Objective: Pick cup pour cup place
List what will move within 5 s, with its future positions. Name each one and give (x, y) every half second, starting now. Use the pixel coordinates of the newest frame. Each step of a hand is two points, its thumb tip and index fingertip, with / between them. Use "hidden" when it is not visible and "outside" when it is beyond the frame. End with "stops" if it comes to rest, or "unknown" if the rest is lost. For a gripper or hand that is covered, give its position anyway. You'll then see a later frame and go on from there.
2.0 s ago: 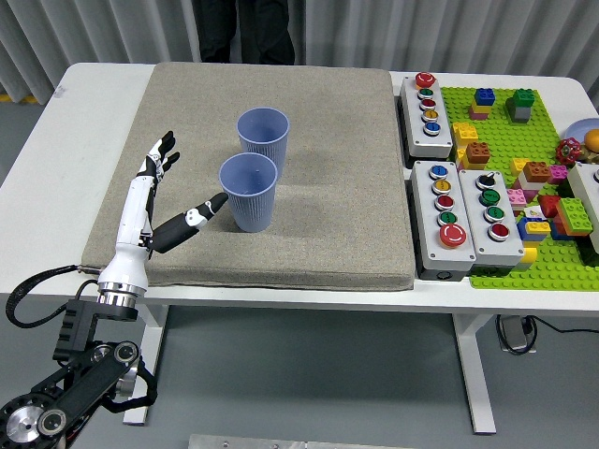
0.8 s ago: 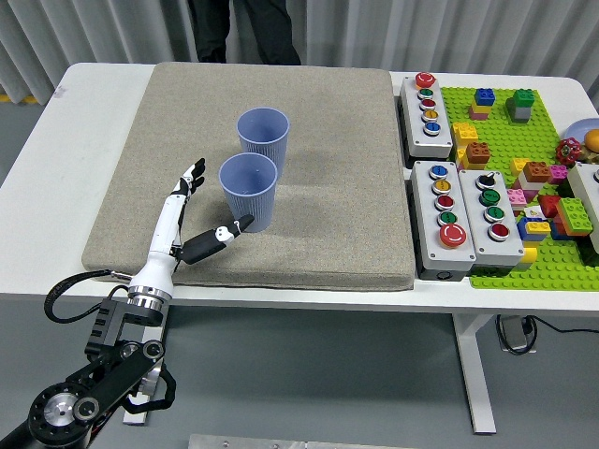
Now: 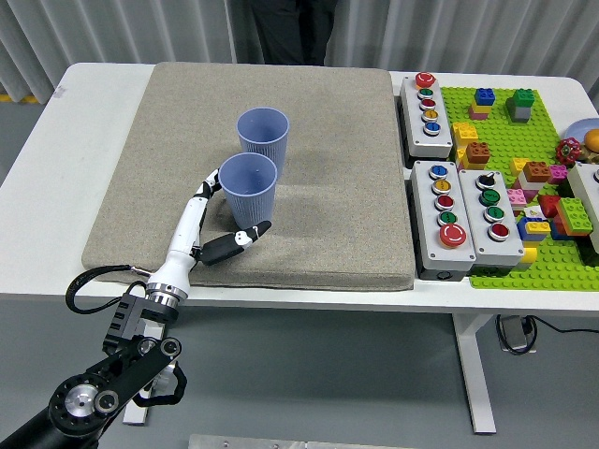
blue ribbed cup: (249, 192) (249, 192) (249, 192) (249, 192) (249, 192) (249, 192) (249, 192) (254, 193) (247, 190) (246, 183) (233, 157)
white and black robot hand: (270, 224)/(225, 166) (271, 220)/(226, 164) (274, 212)/(231, 157) (274, 207)/(233, 153) (274, 202)/(233, 150) (275, 204)/(234, 152) (276, 202)/(238, 154) (279, 205)/(240, 169) (273, 201)/(232, 166) (273, 195)/(231, 159) (260, 172)/(216, 135)
human hand on the left: outside outside outside (372, 23)/(340, 56) (387, 37)/(349, 68) (386, 10)/(344, 21) outside (393, 0)/(367, 15) (329, 11)/(300, 34) (331, 10)/(310, 37) outside
human hand on the right: outside outside (358, 3)/(363, 7) (403, 6)/(407, 12) (444, 22)/(441, 29) (515, 45)/(525, 48) (527, 45)/(533, 49) (521, 41)/(530, 45) (443, 20)/(447, 26) (421, 3)/(424, 7) outside

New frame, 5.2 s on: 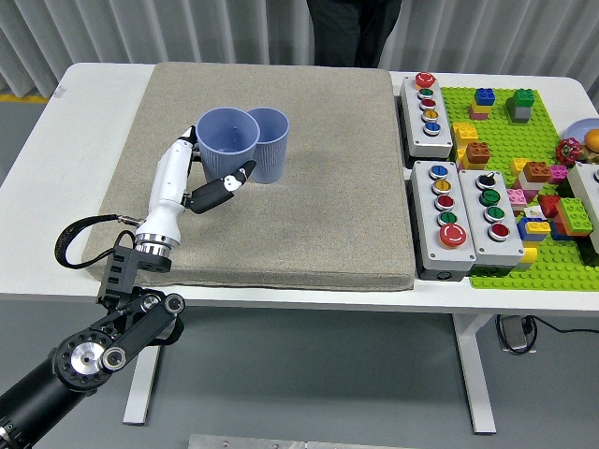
blue ribbed cup: (227, 147) (209, 116) (212, 110) (215, 109) (221, 101) (222, 96) (220, 93) (221, 88) (223, 85) stops
white and black robot hand: (255, 163)/(210, 125) (235, 135)/(194, 90) (236, 131)/(203, 80) (238, 133)/(212, 79) (239, 128)/(221, 70) (238, 124)/(226, 65) (235, 123)/(227, 64) (233, 116)/(230, 58) (233, 113)/(233, 54) stops

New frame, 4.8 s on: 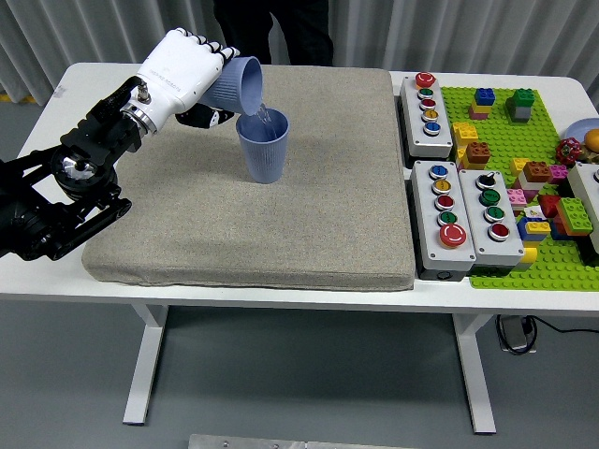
blue ribbed cup: (227, 84) (226, 89) (227, 87) (227, 85) (217, 86) (204, 89) (195, 97) (190, 119) (210, 154) (226, 179) (245, 197)
white and black robot hand: (235, 111)/(239, 52) (233, 115)/(237, 58) (234, 112)/(239, 54) (236, 113)/(235, 53) (235, 114)/(216, 54) (227, 113)/(195, 59) (222, 115)/(177, 70) (221, 131)/(168, 99) (239, 164)/(191, 133) (254, 187)/(205, 162) (273, 206)/(225, 179)
human hand on the left: outside outside outside outside (348, 4)/(345, 10) (377, 16)/(373, 25) (387, 22)/(384, 31) (374, 15)/(371, 23) outside outside outside

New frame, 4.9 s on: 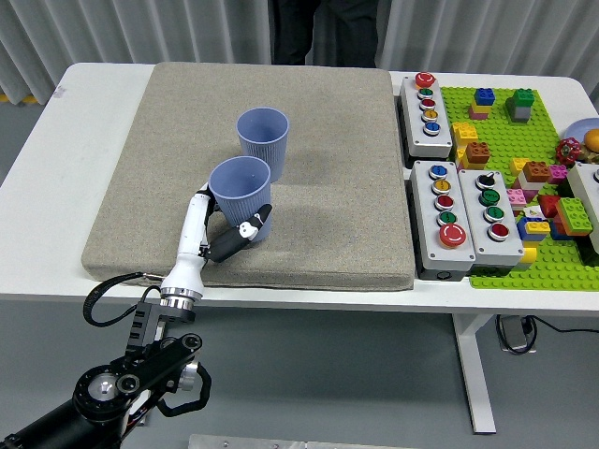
blue ribbed cup: (242, 197) (257, 194) (259, 192) (259, 192) (258, 194) (259, 196) (259, 197) (256, 199) (252, 202) stops
white and black robot hand: (270, 207)/(222, 181) (285, 204)/(240, 173) (285, 202)/(241, 171) (285, 201)/(241, 170) (285, 203)/(241, 172) (285, 206)/(241, 173) (285, 207)/(241, 174) (284, 209)/(238, 176) (280, 215)/(235, 178) (279, 221)/(233, 175) (276, 223)/(232, 166)
human hand on the left: outside (402, 1)/(397, 7) (379, 14)/(376, 22) (354, 24)/(350, 33) (346, 30)/(341, 38) (371, 38)/(366, 44) (364, 33)/(359, 41) (338, 25)/(334, 33) (298, 18)/(294, 26) (299, 24)/(294, 33) (350, 31)/(345, 38)

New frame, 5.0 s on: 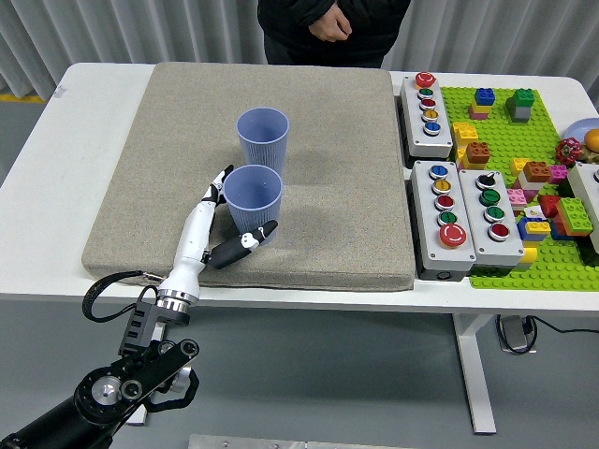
white and black robot hand: (276, 223)/(232, 166) (259, 227)/(215, 171) (251, 224)/(205, 166) (226, 206)/(176, 147) (149, 141)/(126, 92) (76, 104)/(93, 80) (51, 94)/(67, 71) (50, 98)/(67, 76) (50, 97)/(66, 73) (46, 90)/(62, 64) (42, 89)/(56, 61)
human hand on the left: (350, 31)/(345, 38) (355, 27)/(350, 36) (288, 9)/(285, 18) outside outside outside outside outside outside outside outside

